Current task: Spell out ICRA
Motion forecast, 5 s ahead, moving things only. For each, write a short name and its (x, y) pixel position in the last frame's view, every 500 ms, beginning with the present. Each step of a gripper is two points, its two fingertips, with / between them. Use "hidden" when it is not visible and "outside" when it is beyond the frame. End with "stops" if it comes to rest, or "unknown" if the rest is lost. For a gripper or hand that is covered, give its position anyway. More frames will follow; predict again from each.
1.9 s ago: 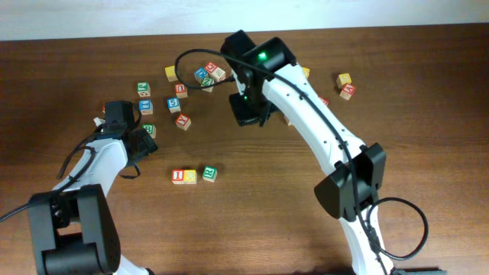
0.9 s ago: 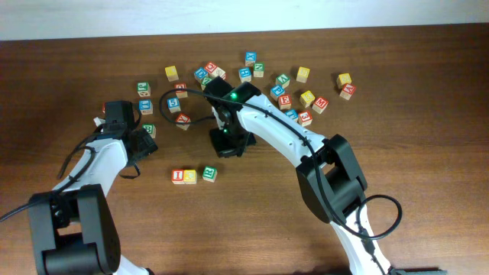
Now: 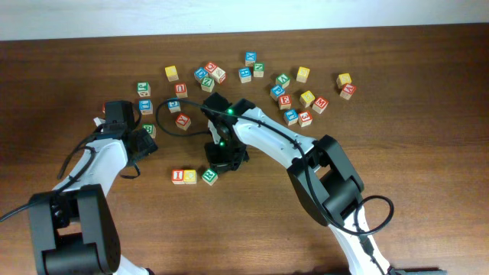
robot's right gripper: (217, 172)/(217, 172) (223, 178)/(223, 178) (223, 182)/(223, 182) (223, 176)/(223, 176) (221, 174)/(223, 174) (219, 172)/(221, 172) (220, 175)/(221, 175) (219, 176)/(221, 176) (219, 180)/(220, 180) (216, 185)/(218, 185) (214, 185)/(216, 185)

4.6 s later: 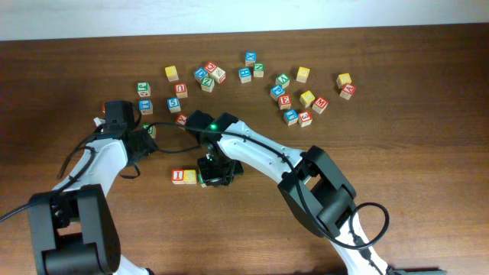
robot's right gripper: (215, 185)/(217, 185) (214, 185)/(216, 185) (213, 196)/(215, 196) (208, 195)/(211, 194) (204, 193)/(209, 192) (207, 192)/(208, 192) (217, 197)/(217, 197) (220, 183)/(221, 183) (216, 183)/(216, 183) stops

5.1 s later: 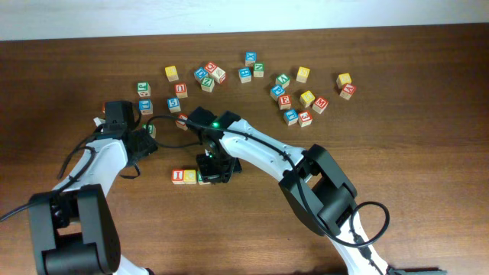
robot's right gripper: (213, 182)/(213, 182) (212, 181)/(212, 181) (213, 181)/(213, 181) (209, 182)/(209, 182) (226, 177)/(231, 176) (236, 154)/(269, 150) (238, 153)/(270, 149) (238, 153)/(270, 149) (238, 152)/(270, 149) (238, 152)/(270, 149) (235, 149)/(267, 146)

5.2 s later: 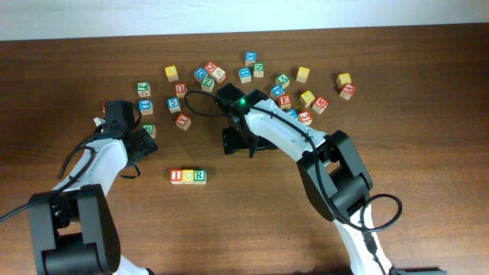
robot's right gripper: (235, 149)/(267, 146) (235, 149)/(267, 146) (235, 149)/(267, 146) (235, 149)/(267, 146) (235, 149)/(267, 146) (232, 144)/(264, 141) (249, 144)/(253, 143) (237, 145)/(263, 142) (254, 148)/(255, 148) (274, 106)/(281, 105) (323, 91)/(360, 96)

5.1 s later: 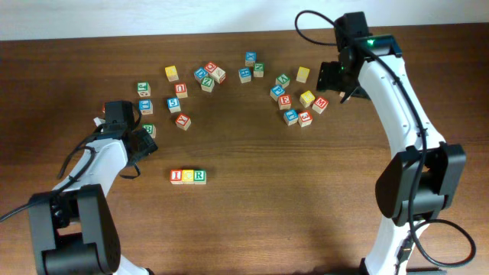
red A block: (348, 92) (348, 92) (348, 92) (348, 92) (348, 92) (348, 92) (349, 98) (336, 109) (292, 130) (256, 148) (257, 153)
robot's right gripper: (327, 85)/(363, 91) (331, 72)/(356, 77) (339, 79)/(342, 79) (340, 83)/(360, 86) (337, 88)/(353, 91) (342, 90)/(350, 91) (346, 96)/(351, 96) (332, 99)/(338, 99) (268, 123)/(273, 122) (251, 149)/(256, 148) (251, 152)/(257, 150)

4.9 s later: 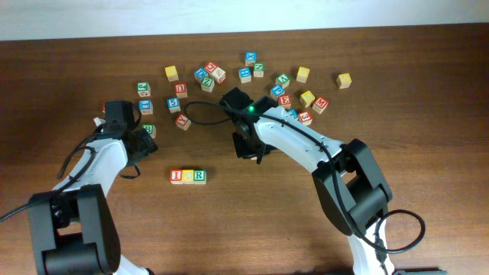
robot's right gripper: (251, 152)/(257, 150) (242, 150)/(261, 146) (253, 127)/(286, 124) (254, 127)/(286, 124) (254, 127)/(286, 124) (254, 127)/(286, 124) (254, 127)/(286, 124) (254, 127)/(286, 125) (253, 128)/(286, 125) (255, 130)/(287, 127) (254, 134)/(287, 130)

